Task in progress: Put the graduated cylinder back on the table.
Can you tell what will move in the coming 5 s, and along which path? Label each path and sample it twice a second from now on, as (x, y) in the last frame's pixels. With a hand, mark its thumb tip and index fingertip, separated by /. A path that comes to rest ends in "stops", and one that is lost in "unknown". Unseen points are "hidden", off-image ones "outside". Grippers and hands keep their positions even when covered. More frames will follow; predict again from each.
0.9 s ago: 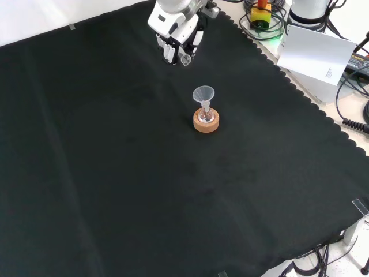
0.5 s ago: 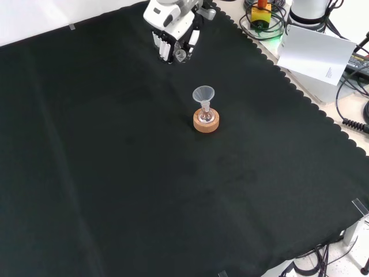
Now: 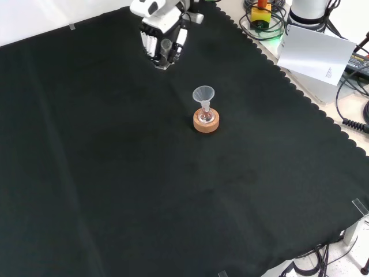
clear graduated cylinder: (164, 54) (145, 57) (133, 66) (124, 75) (118, 83) (116, 87) (117, 89) (117, 89) (116, 90) (114, 90) (112, 91)
white five-fingered robot hand: (172, 61)/(157, 62) (153, 64)/(137, 65) (139, 75)/(126, 74) (130, 84)/(117, 84) (124, 91)/(111, 92) (122, 96)/(110, 97) (124, 97)/(111, 99) (124, 96)/(111, 99) (124, 93)/(105, 98) (122, 87)/(96, 91) (116, 74)/(84, 75)

